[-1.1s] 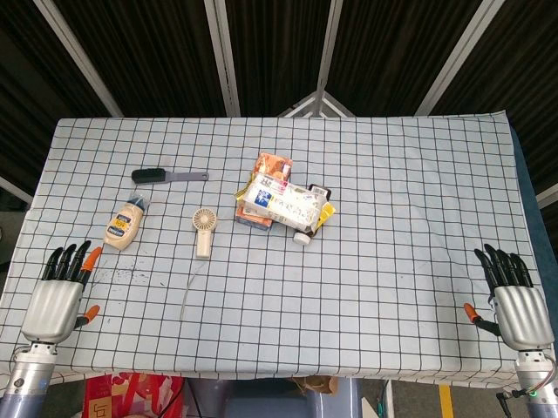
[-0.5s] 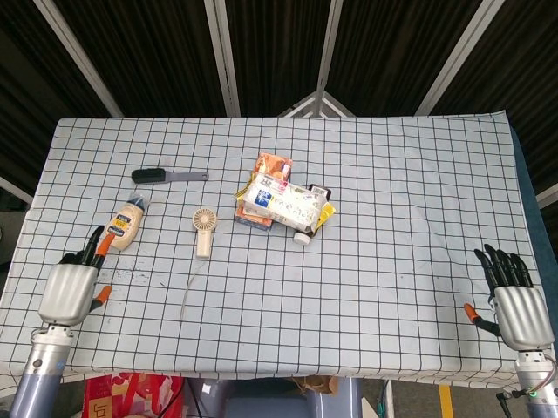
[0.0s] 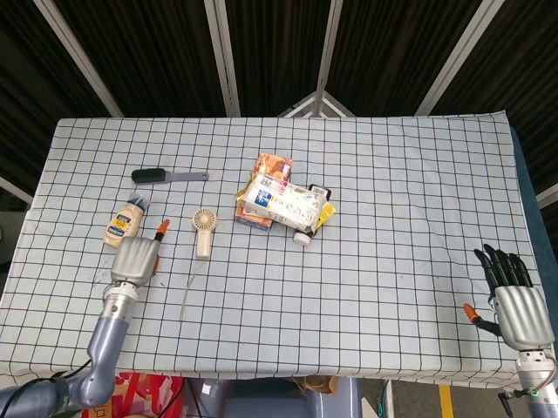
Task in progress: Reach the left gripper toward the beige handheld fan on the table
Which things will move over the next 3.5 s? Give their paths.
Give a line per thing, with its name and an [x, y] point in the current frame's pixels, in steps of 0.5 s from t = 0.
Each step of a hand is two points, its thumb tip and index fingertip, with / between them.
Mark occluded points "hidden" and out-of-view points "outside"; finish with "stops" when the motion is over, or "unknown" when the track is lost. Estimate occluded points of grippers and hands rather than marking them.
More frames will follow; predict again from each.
left robot hand: [157, 259]/[167, 220] [179, 261]/[194, 226] [185, 265]/[201, 231] [185, 264]/[201, 230] [188, 266]/[203, 232] [187, 264]/[202, 228] [189, 261]/[200, 224] [167, 272]/[172, 223]

